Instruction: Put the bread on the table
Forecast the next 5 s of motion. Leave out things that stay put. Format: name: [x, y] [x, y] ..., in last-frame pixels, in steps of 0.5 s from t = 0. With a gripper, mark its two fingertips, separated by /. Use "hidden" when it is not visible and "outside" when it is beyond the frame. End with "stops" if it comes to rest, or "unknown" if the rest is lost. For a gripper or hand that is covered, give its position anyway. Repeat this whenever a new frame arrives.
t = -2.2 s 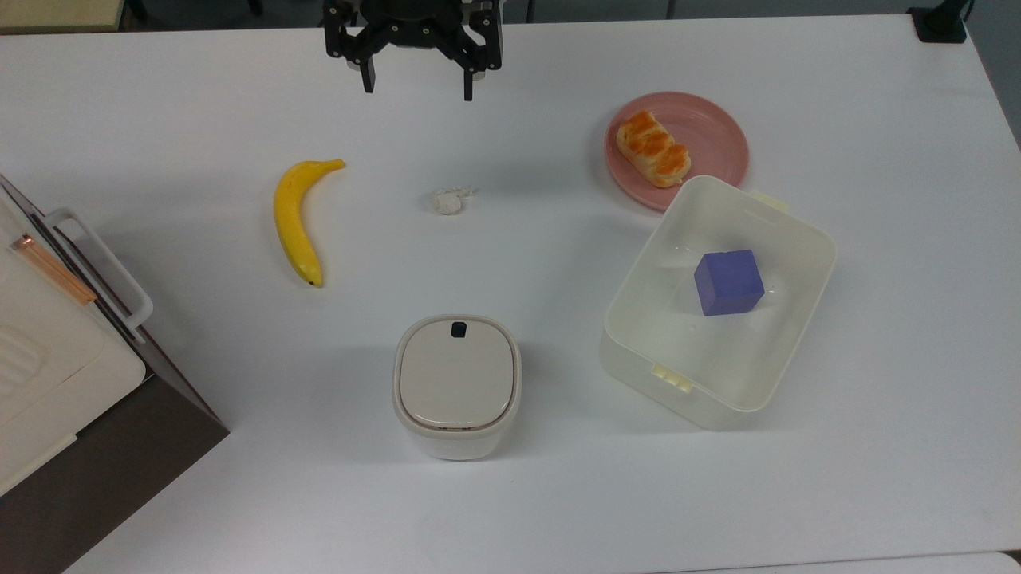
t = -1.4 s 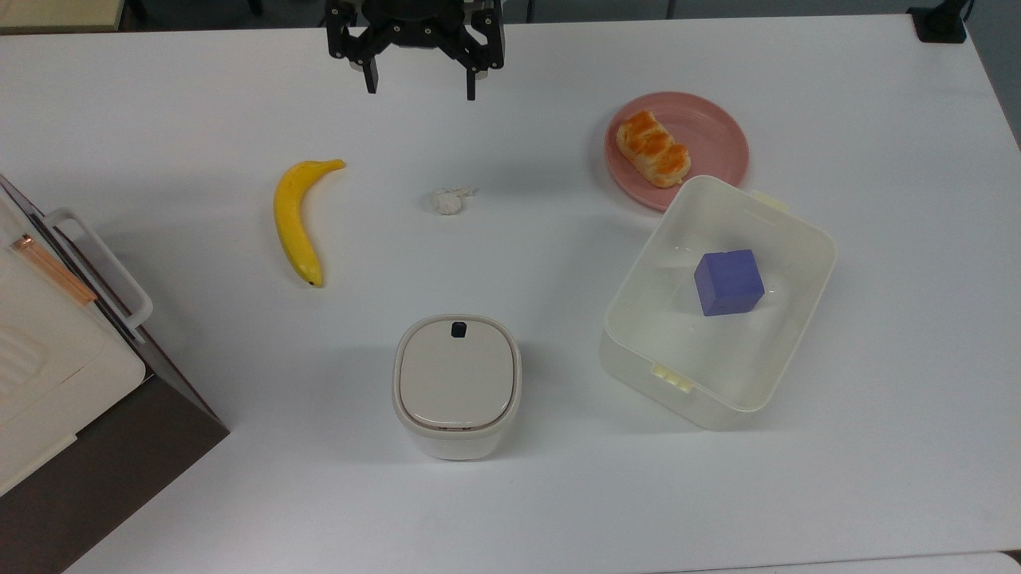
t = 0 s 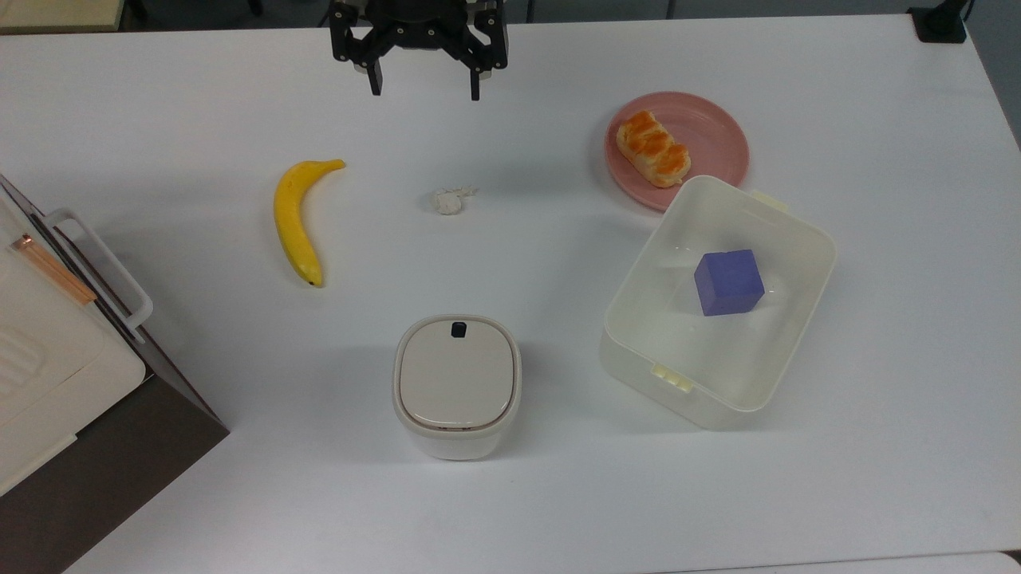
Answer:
gripper: [381, 90]/[471, 94] [386, 92]/[476, 94] [432, 98]/[515, 93] [497, 110]/[570, 98] [553, 105]/[616, 86] [591, 118]/[646, 94] [605, 141]/[657, 117] [621, 148]/[670, 124] [640, 157]/[671, 140] [651, 158]/[674, 145] [638, 136]/[664, 124]

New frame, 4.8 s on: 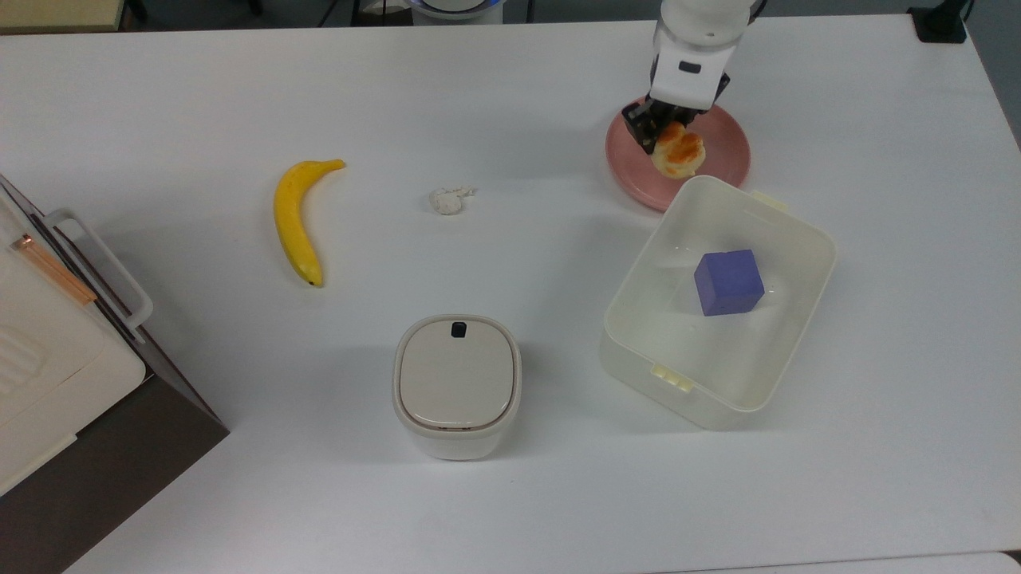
toasted bread roll: [672, 139] [607, 150] [540, 167] [518, 179] stops
gripper: [649, 145]/[674, 133] [584, 152]/[613, 142] [518, 171]/[549, 163] [492, 183]/[522, 176] [517, 180]/[547, 172] [505, 181]/[566, 162] [498, 176]/[562, 159] [432, 135]/[509, 131] [347, 116]/[433, 124] [351, 102]/[439, 112] [364, 97]/[452, 103]

